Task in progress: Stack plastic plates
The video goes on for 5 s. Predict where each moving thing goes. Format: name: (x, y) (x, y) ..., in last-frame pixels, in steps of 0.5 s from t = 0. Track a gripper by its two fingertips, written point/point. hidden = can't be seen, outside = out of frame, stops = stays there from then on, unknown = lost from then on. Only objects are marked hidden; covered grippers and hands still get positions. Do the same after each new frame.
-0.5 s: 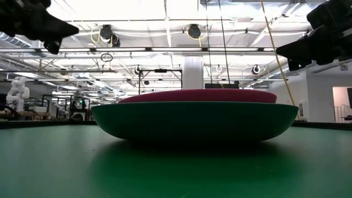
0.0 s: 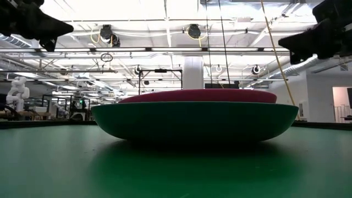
robot's left gripper: (72, 27)/(72, 27) (79, 38)/(78, 37) (79, 39)/(78, 38) (81, 41)/(80, 40) (83, 43)/(82, 42) stops

